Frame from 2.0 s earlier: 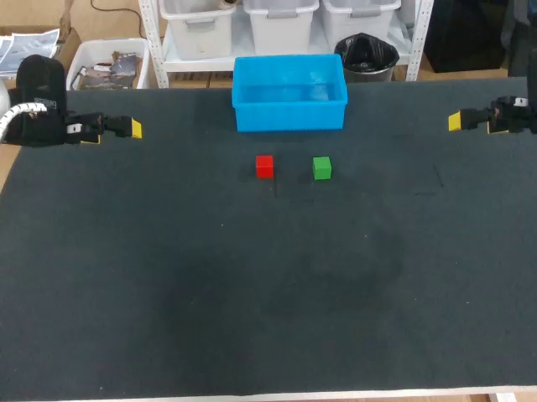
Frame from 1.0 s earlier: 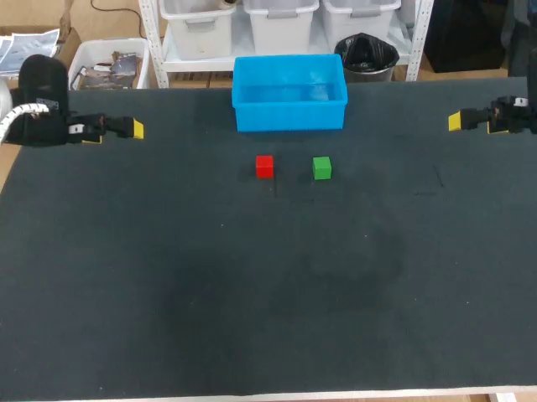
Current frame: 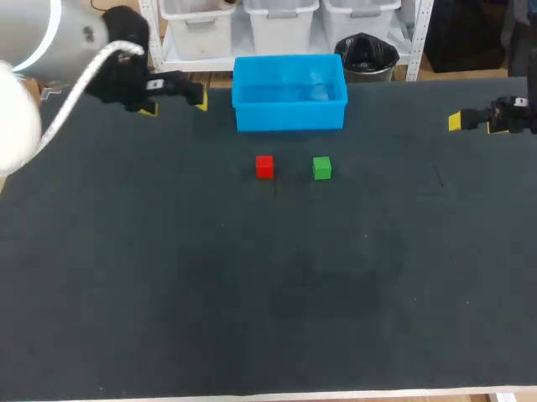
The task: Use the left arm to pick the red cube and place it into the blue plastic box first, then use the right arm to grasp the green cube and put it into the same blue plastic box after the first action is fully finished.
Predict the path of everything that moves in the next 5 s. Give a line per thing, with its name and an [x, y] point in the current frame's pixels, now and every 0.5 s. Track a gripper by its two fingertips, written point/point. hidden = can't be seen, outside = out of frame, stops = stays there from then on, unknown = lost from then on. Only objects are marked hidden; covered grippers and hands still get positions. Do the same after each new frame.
left gripper: [205, 104]/[157, 111] [240, 106]/[185, 114] [263, 115]/[210, 119] [277, 125]/[222, 125] [284, 130]/[232, 130] [285, 135]/[234, 137] [284, 135]/[233, 137] [283, 139]/[232, 141] [282, 151]/[233, 154] [280, 165]/[236, 167] [278, 174]/[242, 176]

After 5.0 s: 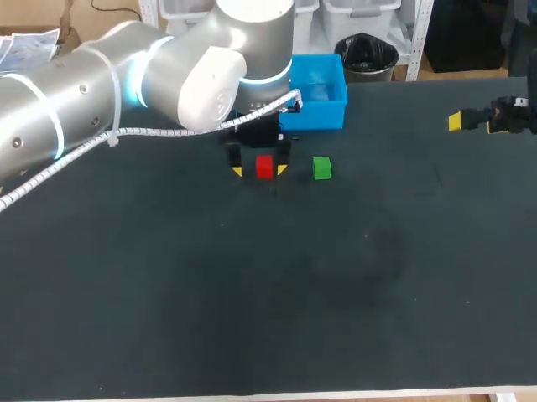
red cube: [264, 167] [260, 164] [258, 127] [253, 105] [262, 71] [265, 50] [265, 53] [272, 81] [278, 102] stops
left gripper: [278, 174]/[242, 176] [269, 174]/[251, 174] [268, 137]/[250, 138] [265, 114]/[247, 115] [275, 79]/[256, 81] [278, 56]/[259, 59] [278, 58]/[260, 62] [284, 64]/[259, 73] [292, 64]/[253, 77] [290, 59]/[250, 67] [274, 82]/[230, 82]

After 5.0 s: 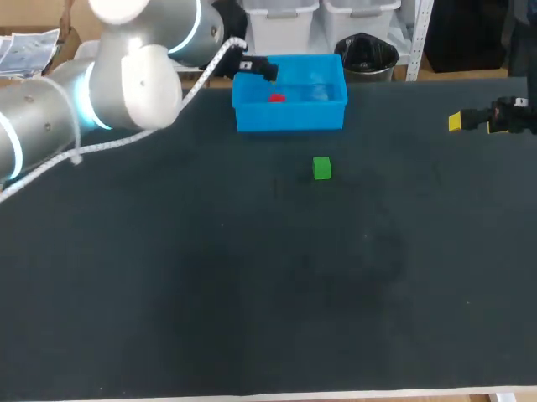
left gripper: [274, 82]/[230, 82] [263, 119]/[223, 107] [233, 137]/[206, 115] [203, 155]/[190, 123] [182, 162]/[175, 130] stops
right gripper: [449, 124]/[488, 128] [449, 124]/[488, 128] [449, 124]/[488, 128] [449, 124]/[488, 128] [449, 124]/[488, 128] [449, 124]/[488, 128] [449, 124]/[488, 128] [438, 109]/[477, 112] [401, 93]/[443, 94] [348, 78]/[394, 79] [311, 76]/[361, 76]

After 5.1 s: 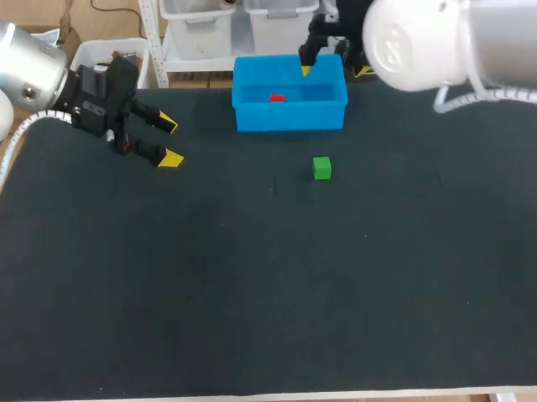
right gripper: [305, 76]/[356, 76] [297, 84]/[352, 80] [295, 87]/[350, 84] [294, 93]/[349, 93] [293, 98]/[349, 98] [292, 92]/[348, 92] [294, 100]/[350, 100] [293, 114]/[347, 112] [292, 128]/[345, 125] [296, 140]/[348, 136] [300, 153]/[351, 147]

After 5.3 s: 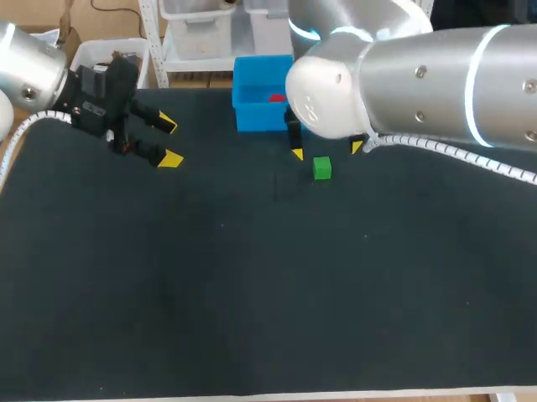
green cube: [322, 168] [322, 168] [322, 168] [322, 168] [322, 168] [325, 161] [333, 139] [341, 116] [345, 95] [345, 77] [340, 61]
right gripper: [302, 160]/[352, 153] [301, 171]/[351, 167] [299, 173]/[349, 169] [297, 174]/[346, 170] [307, 178]/[338, 176] [316, 174]/[335, 172] [323, 152]/[342, 150] [330, 130]/[350, 128] [333, 110]/[354, 107] [334, 91]/[353, 88] [329, 75]/[346, 72]

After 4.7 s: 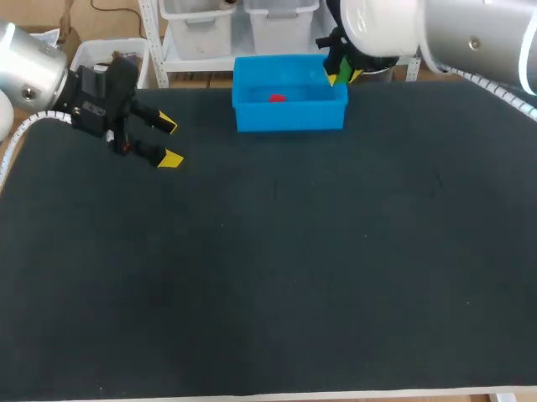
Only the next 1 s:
green cube: [343, 71] [338, 57] [335, 54]
right gripper: [332, 85]/[351, 82] [327, 71]/[344, 68] [324, 68]/[341, 64]

